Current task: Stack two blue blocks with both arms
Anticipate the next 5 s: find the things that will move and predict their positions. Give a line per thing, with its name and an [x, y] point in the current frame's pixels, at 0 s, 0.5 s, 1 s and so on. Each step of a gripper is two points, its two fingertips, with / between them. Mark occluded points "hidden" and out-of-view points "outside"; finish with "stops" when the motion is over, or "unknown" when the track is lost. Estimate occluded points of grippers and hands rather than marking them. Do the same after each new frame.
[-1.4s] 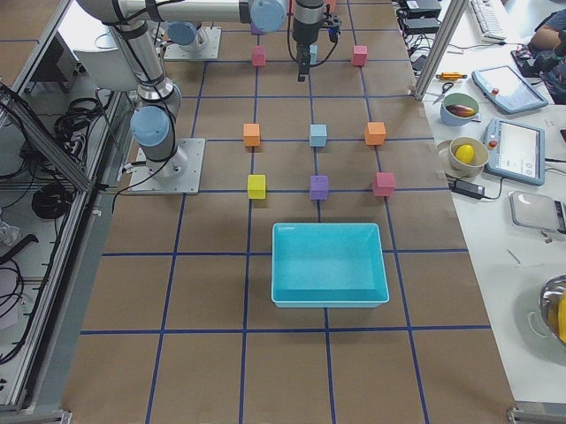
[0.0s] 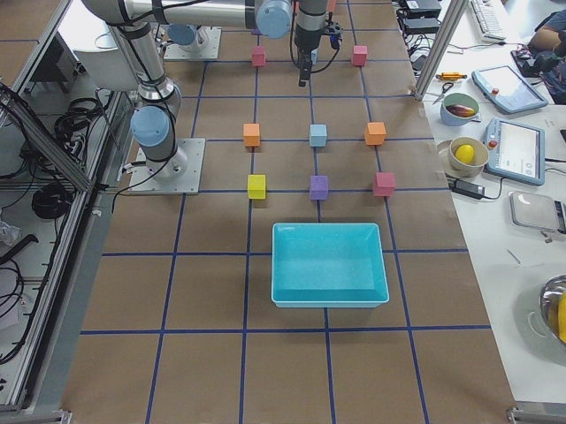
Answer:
light blue block: [318, 135] [318, 135] [318, 135] [318, 135] [318, 135] [318, 135] [328, 119] [338, 103] [345, 89] stops
robot's left gripper: outside outside outside outside [319, 1]/[321, 11] [319, 19]/[320, 31] [316, 38]/[315, 50] [312, 43]/[312, 54] [310, 44]/[309, 56] [311, 46]/[310, 54] [314, 43]/[314, 49]
robot's right gripper: [301, 67]/[302, 85] [318, 85]/[320, 102] [321, 105]/[324, 122] [315, 118]/[317, 135] [317, 124]/[319, 141] [318, 129]/[319, 141] [329, 120]/[330, 130] [344, 92]/[345, 102] [346, 83]/[347, 92] stops

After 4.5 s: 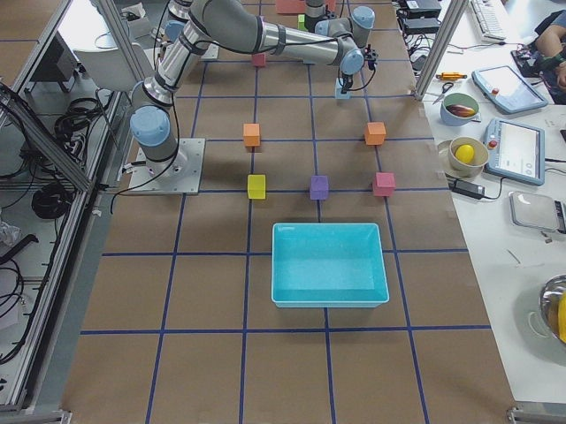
light blue block: [310, 55] hidden hidden hidden [331, 44] [339, 56] [343, 65] [345, 73] [345, 76] [344, 80] [344, 82]
robot's left gripper: [311, 46]/[310, 54] [314, 44]/[313, 50] [319, 38]/[319, 44] [322, 37]/[322, 42] [330, 36]/[332, 42] [339, 47]/[341, 53] [345, 58]/[347, 64] [345, 65]/[347, 71] [343, 70]/[345, 76] [342, 71]/[345, 79] [347, 57]/[350, 70]
robot's right gripper: [343, 84]/[344, 93] [342, 84]/[342, 93] [341, 81]/[342, 94] [348, 72]/[349, 87] [348, 65]/[348, 82] [329, 62]/[328, 79] [320, 66]/[318, 83] stops

